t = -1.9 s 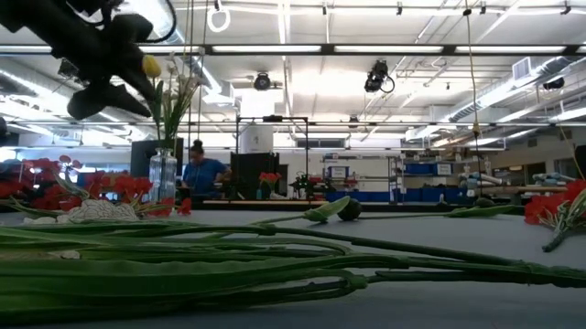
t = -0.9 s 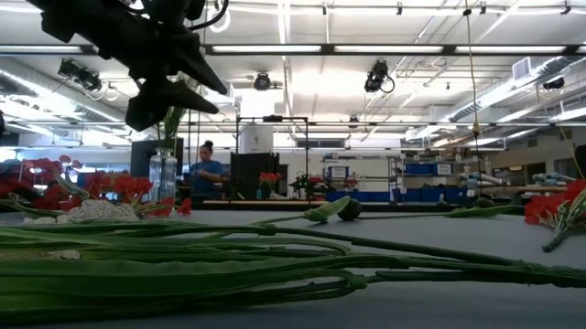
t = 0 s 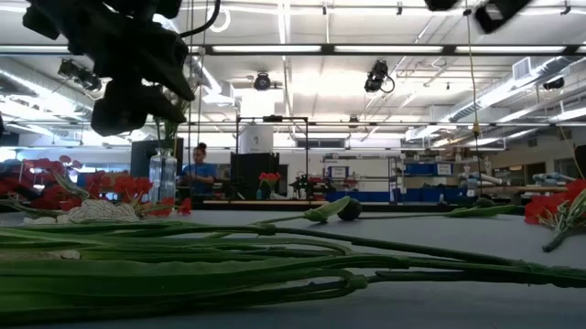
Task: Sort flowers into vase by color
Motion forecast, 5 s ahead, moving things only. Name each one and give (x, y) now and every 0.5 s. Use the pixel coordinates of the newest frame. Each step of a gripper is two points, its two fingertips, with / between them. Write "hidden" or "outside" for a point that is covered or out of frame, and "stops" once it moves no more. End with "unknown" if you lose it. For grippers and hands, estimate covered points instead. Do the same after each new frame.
yellow tulip: hidden hidden hidden hidden hidden hidden (421, 9) (358, 10) (271, 13) (266, 20) (261, 25)
robot's left gripper: (183, 119)/(190, 98) (174, 118)/(174, 98) (167, 112)/(160, 93) (166, 121)/(160, 104) (171, 128)/(168, 114) (171, 128)/(168, 114) (181, 119)/(175, 106) (215, 11)/outside outside outside (282, 7)/outside

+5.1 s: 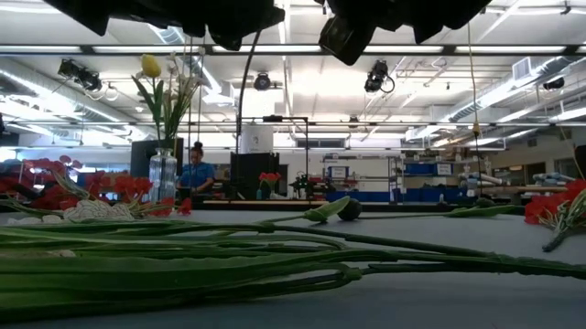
yellow tulip: (260, 26) (260, 27) (242, 16) (224, 16) (219, 21) (218, 23) (197, 28) (171, 34) (145, 40) (155, 42) (166, 44)
robot's left gripper: (284, 13)/outside (283, 15)/(282, 14) outside (237, 15)/(237, 15) (230, 30)/(230, 30) (229, 32)/(229, 31) (200, 31)/(200, 31) (166, 28)/(166, 28) (158, 46)/(158, 46) (177, 54)/(177, 54) (184, 50)/(184, 50)

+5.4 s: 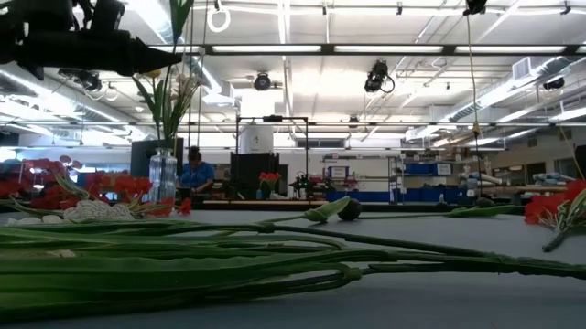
yellow tulip: (175, 46) (168, 53) (165, 51) (168, 58) (172, 65) (175, 71) (175, 84) (176, 97) (176, 102) (173, 104) (170, 110)
robot's left gripper: (181, 59)/(181, 59) (174, 71)/(175, 71) (173, 67)/(173, 67) (177, 68)/(177, 68) (176, 74)/(176, 74) (182, 83)/(182, 83) (180, 88)/(180, 88) (180, 108)/(180, 108) (180, 111)/(182, 109) (177, 111)/(181, 104) (174, 119)/(179, 114)

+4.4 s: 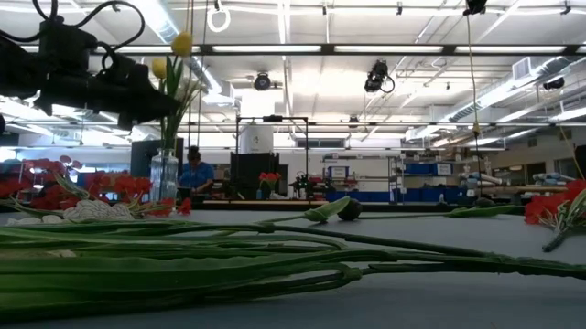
yellow tulip: (174, 102) (170, 110) (168, 111) (169, 117) stops
robot's left gripper: (177, 111)/(182, 105) (173, 121)/(177, 116) (167, 118)/(172, 114) (135, 116)/(141, 112) (125, 91)/(129, 83) (168, 67)/(171, 58) (198, 48)/(201, 37) (155, 28)/(156, 16) outside outside outside
robot's right gripper: outside outside outside outside outside outside outside outside/(380, 2) outside outside (308, 45)/(311, 87)

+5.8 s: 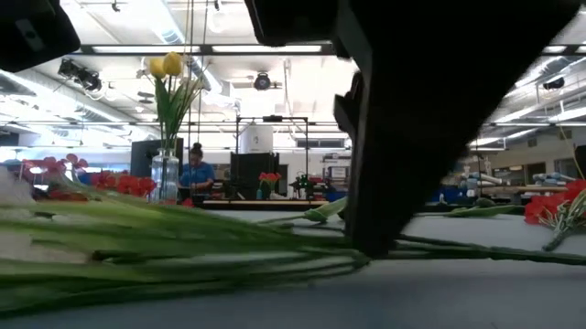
white flower bunch with long leaves: (211, 247) (205, 251) (201, 198) (229, 103) (359, 5) hidden hidden (187, 8) (210, 13) (218, 14) (221, 19)
robot's left gripper: (39, 5)/outside (44, 10)/outside (59, 16)/outside outside outside outside outside outside outside (229, 14)/(229, 13) (230, 21)/(231, 20)
robot's right gripper: (350, 238)/(349, 243) (321, 227)/(314, 222) (345, 273)/(344, 271) (289, 107)/(291, 109) outside outside outside outside outside outside outside

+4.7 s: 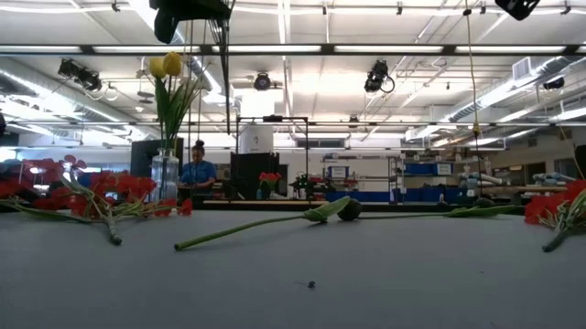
white flower bunch with long leaves: (222, 15) (219, 19) (214, 19) (195, 21) (170, 26) (144, 31) (133, 42) (134, 52) (138, 60) (146, 67) (155, 73)
robot's left gripper: (229, 15)/(229, 14) (229, 27)/(230, 26) (226, 33)/(227, 33) (197, 13)/(197, 13) (171, 17)/(171, 17) (141, 21)/(141, 21) (143, 49)/(143, 49) (143, 57)/(144, 57) (144, 60)/(145, 60) (154, 68)/(155, 67) (163, 66)/(163, 66)

